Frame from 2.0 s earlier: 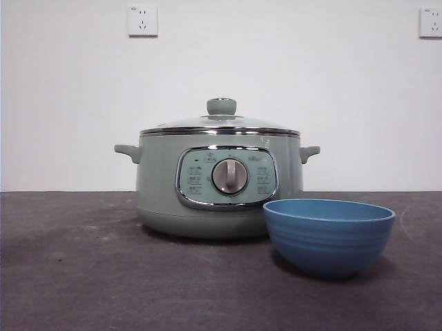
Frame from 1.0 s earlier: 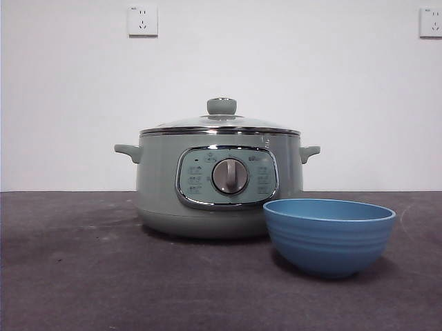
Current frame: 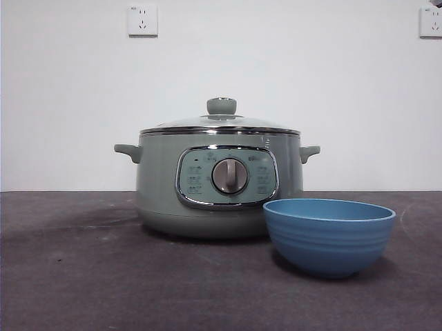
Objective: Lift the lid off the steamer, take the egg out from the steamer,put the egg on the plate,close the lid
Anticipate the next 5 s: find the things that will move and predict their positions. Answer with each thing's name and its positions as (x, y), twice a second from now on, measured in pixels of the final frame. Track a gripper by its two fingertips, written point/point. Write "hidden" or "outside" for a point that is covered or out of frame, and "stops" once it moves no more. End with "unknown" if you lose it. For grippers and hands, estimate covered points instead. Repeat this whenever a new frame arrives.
glass lid with grey knob: (220, 121) (220, 121) (220, 121) (220, 121) (220, 121) (220, 121) (193, 63) hidden hidden hidden hidden
left gripper: outside outside (197, 72)/(235, 55) (210, 101)/(249, 92) (215, 114)/(247, 113) (221, 115)/(242, 114) (197, 51)/(219, 49) outside outside outside outside
right gripper: outside outside outside outside outside outside outside (310, 1)/(355, 46) (242, 47)/(292, 78) (191, 119)/(241, 132) (197, 162)/(242, 168)

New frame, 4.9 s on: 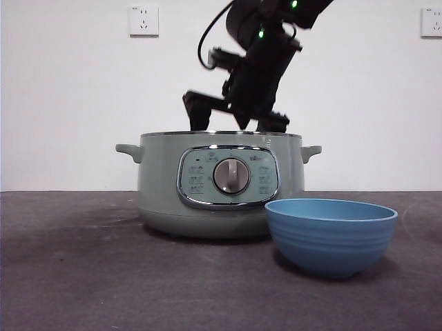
brown egg: hidden hidden hidden (236, 99) (300, 20) (320, 150) (316, 191) hidden hidden hidden hidden
blue ribbed bowl: (329, 237) (329, 237) (329, 237) (329, 237) (329, 237) (329, 237) (330, 237) (335, 236) (339, 235) (331, 238) (330, 238)
right gripper: (197, 157)/(242, 164) (198, 178)/(240, 181) (209, 183)/(238, 185) (219, 102)/(249, 106) (278, 23)/(317, 27) (294, 153)/(338, 151) (292, 204)/(332, 203) (300, 244)/(332, 241) (297, 245)/(336, 243) (287, 190)/(332, 195) outside

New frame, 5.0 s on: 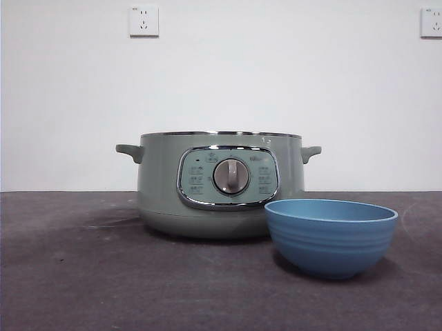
glass lid with grey knob: hidden (205, 54) (216, 84) (220, 108) (217, 117) (218, 118) (220, 120) stops
left gripper: outside (204, 36)/(229, 33) (216, 68)/(239, 65) (220, 94)/(243, 92) (218, 107)/(239, 105) (219, 110)/(240, 108) (221, 114)/(242, 112) (219, 115)/(243, 114) (203, 111)/(243, 107) (177, 43)/(223, 28) outside

